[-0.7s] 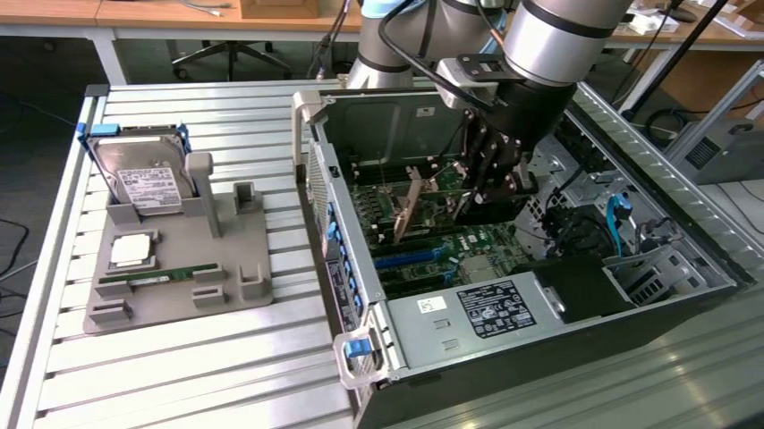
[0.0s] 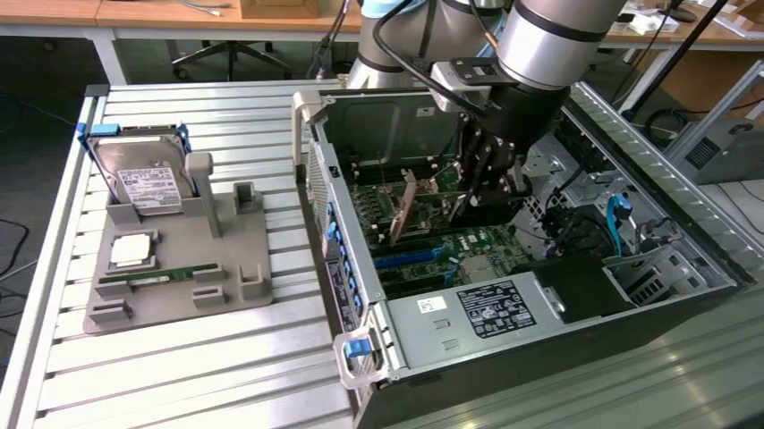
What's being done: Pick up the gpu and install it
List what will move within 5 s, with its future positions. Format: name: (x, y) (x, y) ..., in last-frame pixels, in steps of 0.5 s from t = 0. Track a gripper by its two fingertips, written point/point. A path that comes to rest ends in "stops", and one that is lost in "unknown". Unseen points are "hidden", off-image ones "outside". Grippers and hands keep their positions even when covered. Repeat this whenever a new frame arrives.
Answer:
graphics card with metal bracket: (451, 209) (448, 211) (446, 213) (443, 214) (441, 215) (441, 217) (437, 220) (435, 222) (431, 224) (426, 226) (421, 228)
gripper: (462, 199)/(467, 210) (459, 202)/(464, 212) (456, 204)/(461, 215) (453, 206)/(458, 216) (452, 206)/(456, 217) (451, 208)/(456, 218) (446, 212)/(451, 223) (444, 215)/(449, 226) (441, 217)/(446, 228) (436, 219)/(440, 229) (429, 219)/(433, 229)

